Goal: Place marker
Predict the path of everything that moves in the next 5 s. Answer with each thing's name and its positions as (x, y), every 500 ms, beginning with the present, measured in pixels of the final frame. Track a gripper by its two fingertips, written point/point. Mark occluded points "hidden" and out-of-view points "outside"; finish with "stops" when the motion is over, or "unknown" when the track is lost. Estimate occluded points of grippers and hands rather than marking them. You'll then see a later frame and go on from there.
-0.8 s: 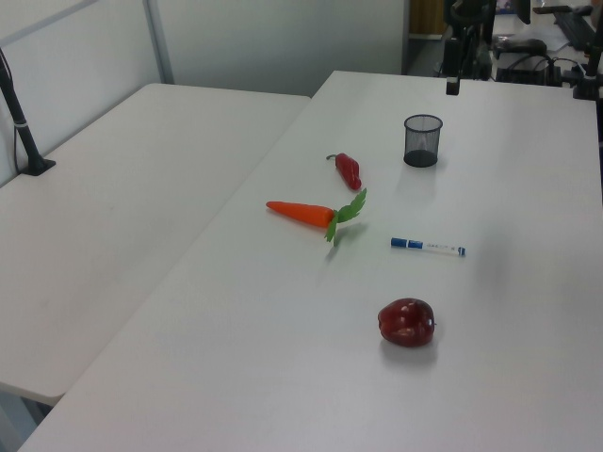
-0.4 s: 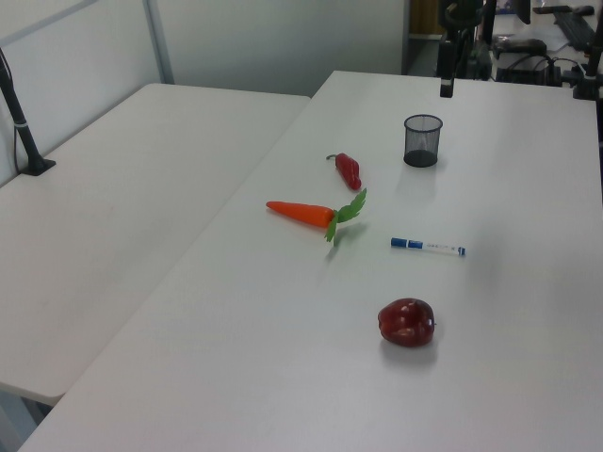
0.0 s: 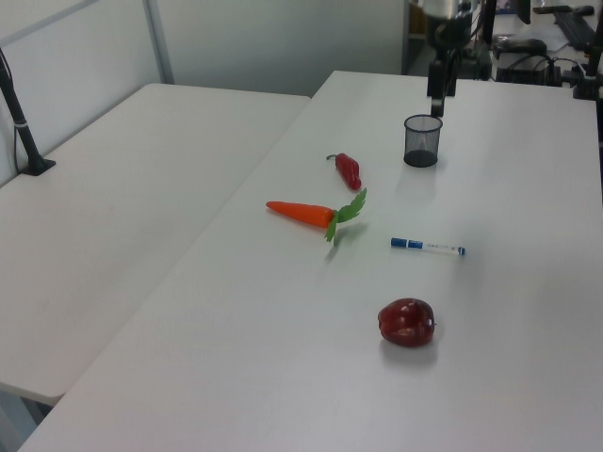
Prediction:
blue and white marker: (428, 247) (428, 247) (428, 247) (428, 247) (427, 247) (426, 246) (424, 225) (432, 156) (445, 114) (450, 88) (439, 88)
gripper: (456, 98)/(446, 116) (441, 159)/(435, 180) (430, 207)/(423, 230) (421, 230)/(414, 250) (418, 241)/(415, 251) (417, 244)/(415, 248) (414, 221)/(412, 225) (422, 152)/(419, 155) (442, 100)/(438, 103) (442, 79)/(438, 82) (433, 75)/(429, 78)

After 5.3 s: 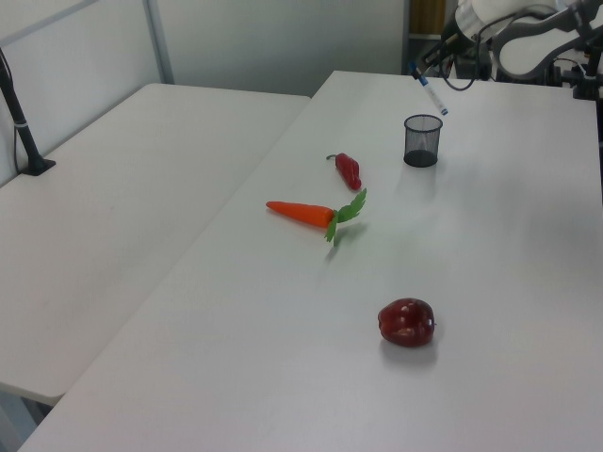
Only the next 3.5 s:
blue and white marker: (429, 89) (420, 94) (418, 108) (419, 131) stops
gripper: (424, 76)/(420, 78) (416, 79)/(412, 81) (414, 87)/(410, 90) (421, 84)/(405, 94) (422, 79)/(403, 91) (412, 72)/(392, 86) (410, 83)/(392, 101) (434, 93)/(422, 113)

